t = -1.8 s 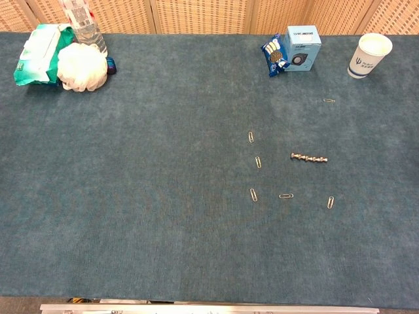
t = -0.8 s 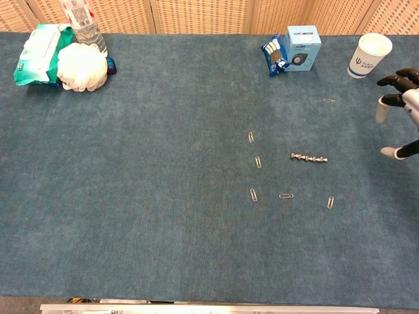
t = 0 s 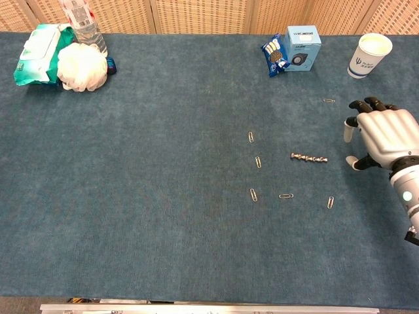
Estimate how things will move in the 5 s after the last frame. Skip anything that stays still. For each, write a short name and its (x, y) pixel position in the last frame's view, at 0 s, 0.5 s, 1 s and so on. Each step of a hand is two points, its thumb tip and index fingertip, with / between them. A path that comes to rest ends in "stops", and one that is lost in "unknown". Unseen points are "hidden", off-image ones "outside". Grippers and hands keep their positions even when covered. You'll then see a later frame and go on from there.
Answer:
metallic beaded magnetic rod: (309, 158) (309, 158) (309, 158) (309, 158) (309, 158) (309, 157) (309, 155) (313, 153) (324, 158) (333, 175) (321, 188)
five-fingered robot hand: (348, 158)/(347, 141) (335, 162)/(333, 148) (327, 164)/(325, 151) (322, 164)/(320, 153) (319, 164)/(317, 155) (319, 163)/(317, 156) (318, 159)/(317, 154) (324, 155)/(321, 150) (336, 160)/(333, 154) (345, 176)/(342, 171) (335, 187)/(331, 182)

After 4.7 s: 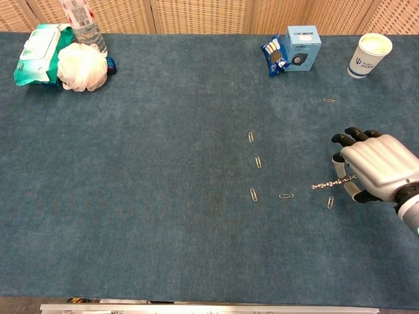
metallic beaded magnetic rod: (334, 183) (313, 192) (302, 192) (337, 191) (363, 197) (364, 196) (356, 195) (341, 191) (327, 181) (342, 182) (347, 184)
metal paper clip: (286, 196) (287, 196) (282, 192) (314, 192) (339, 196) (341, 196) (334, 195) (318, 192) (305, 182) (322, 179) (328, 178)
metal paper clip: (331, 202) (331, 202) hidden (331, 202) (331, 202) (331, 202) (331, 202) (322, 199) (309, 189) (322, 182) (327, 180)
five-fingered robot hand: (346, 183)/(342, 178) (327, 190)/(323, 185) (316, 191)/(312, 186) (353, 189)/(348, 184) (380, 194)/(376, 190) (380, 195)/(376, 190) (372, 194)/(368, 189) (355, 190)/(351, 185) (341, 179)/(337, 174) (357, 189)/(339, 156) (378, 177)/(358, 127)

